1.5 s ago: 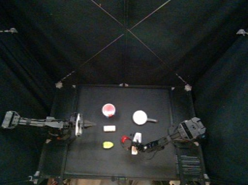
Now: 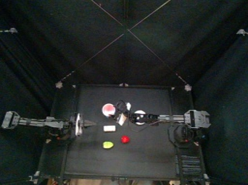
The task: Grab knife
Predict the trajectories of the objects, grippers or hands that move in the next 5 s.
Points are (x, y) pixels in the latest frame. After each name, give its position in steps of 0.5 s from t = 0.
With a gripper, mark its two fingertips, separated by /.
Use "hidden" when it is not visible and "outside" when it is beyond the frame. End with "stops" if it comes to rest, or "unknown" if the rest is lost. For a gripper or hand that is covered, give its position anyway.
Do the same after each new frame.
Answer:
right gripper: (109, 116)/(110, 115) (112, 111)/(113, 109) (112, 112)/(114, 108) (109, 117)/(110, 111) (109, 119)/(110, 112) (110, 118)/(110, 112) (111, 117)/(110, 113) (111, 116)/(110, 113) (111, 114)/(111, 112) (111, 112)/(111, 110) (111, 111)/(111, 109)

